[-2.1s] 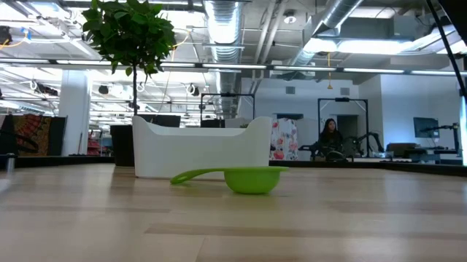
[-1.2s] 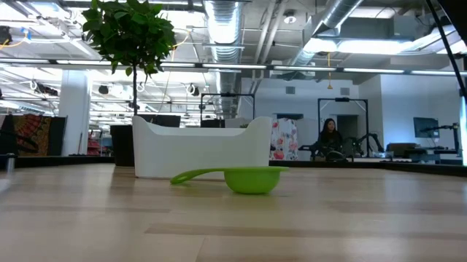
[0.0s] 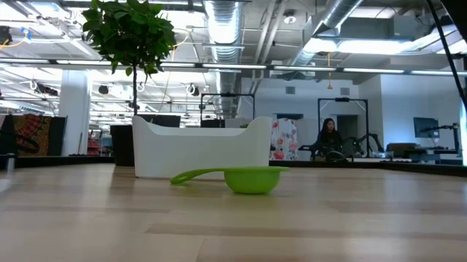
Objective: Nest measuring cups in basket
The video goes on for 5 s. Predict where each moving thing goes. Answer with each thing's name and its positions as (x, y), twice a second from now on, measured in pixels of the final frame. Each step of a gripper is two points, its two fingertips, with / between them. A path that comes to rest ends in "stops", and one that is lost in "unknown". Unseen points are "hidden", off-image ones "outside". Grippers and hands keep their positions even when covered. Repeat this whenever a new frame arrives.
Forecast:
green measuring cup: (241, 178) (241, 178) (241, 178) (241, 178) (241, 178) (241, 178) (241, 178) (241, 178) (241, 178) (241, 178) (104, 178)
robot's left gripper: outside outside outside outside outside outside outside outside (37, 49)/(8, 16) (125, 1)/outside (117, 14)/outside
robot's right gripper: outside outside outside outside outside outside outside outside outside/(304, 24) (257, 119)/(297, 141) (260, 175)/(279, 183)

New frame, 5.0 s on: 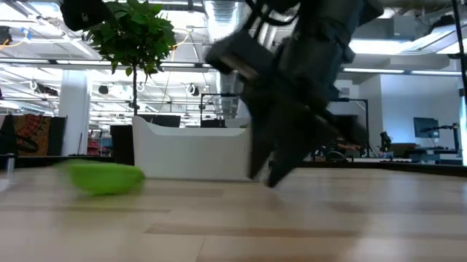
green measuring cup: (104, 178) (11, 172) (11, 172) (11, 172) (15, 172) (24, 171) (52, 134) (111, 68) (155, 39) (166, 29) (177, 19)
robot's left gripper: (117, 14)/outside (105, 33)/(105, 17) (90, 114)/(90, 102) (61, 161)/(52, 144) (56, 186)/(50, 183) (88, 172)/(93, 172) (96, 144)/(104, 142) (156, 58)/(168, 48) (172, 30)/(184, 18) (179, 18)/(191, 5) (179, 15)/(190, 2)
robot's right gripper: (260, 175)/(279, 183) (212, 134)/(228, 148) (197, 118)/(203, 124) (210, 112)/(218, 121) (223, 119)/(232, 128) (247, 127)/(256, 136) (259, 78)/(265, 87) (191, 17)/(202, 37) (167, 7)/(193, 48) (168, 11)/(192, 48) (171, 13)/(180, 28)

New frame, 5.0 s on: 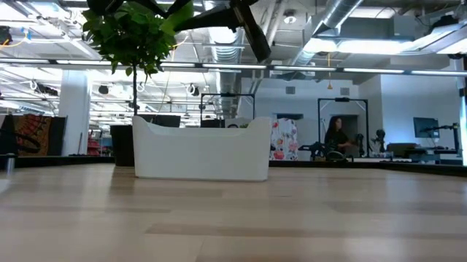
green measuring cup: (177, 19) (168, 18) (162, 17) hidden hidden hidden hidden hidden hidden hidden hidden
robot's left gripper: (179, 15)/(190, 2) (179, 15)/(191, 2) outside outside outside outside outside outside outside outside outside
robot's right gripper: (171, 13)/(180, 28) (175, 18)/(175, 19) outside outside outside outside outside outside outside outside outside

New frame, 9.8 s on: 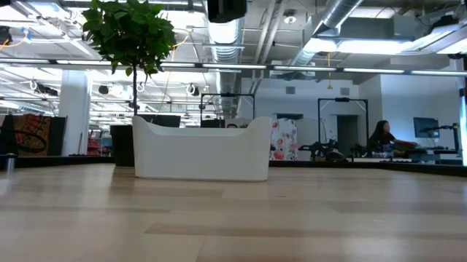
green measuring cup: hidden hidden hidden hidden hidden hidden hidden (7, 92) (33, 97) (50, 98) (52, 98)
stack of colorful measuring cups with teal base: hidden hidden hidden hidden hidden hidden hidden (6, 144) (28, 146) (43, 147) (45, 147)
robot's left gripper: outside outside outside/(30, 114) outside outside outside outside outside (23, 154)/(45, 135) (32, 160)/(45, 151) (32, 160)/(46, 150)

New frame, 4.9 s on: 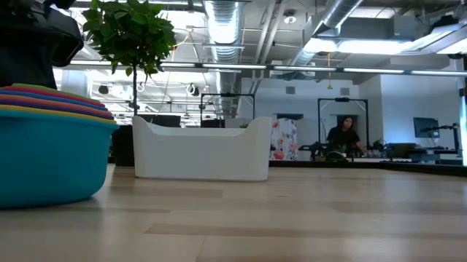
green measuring cup: (51, 98) (57, 99) (58, 99) hidden hidden hidden (213, 83) (215, 103) (214, 121) (215, 125) (215, 125)
stack of colorful measuring cups with teal base: (44, 147) (50, 147) (50, 147) (76, 107) (101, 67) (180, 63) (212, 97) (219, 124) (218, 142) (218, 146) (218, 146)
robot's left gripper: (31, 160)/(45, 151) (39, 158)/(53, 148) (42, 157)/(54, 148) (47, 118)/(58, 106) (90, 72)/(99, 58) (175, 64)/(183, 53) (196, 95)/(206, 85) (206, 118)/(218, 112) (202, 137)/(215, 130) (195, 139)/(217, 129) (208, 75)/(230, 57)

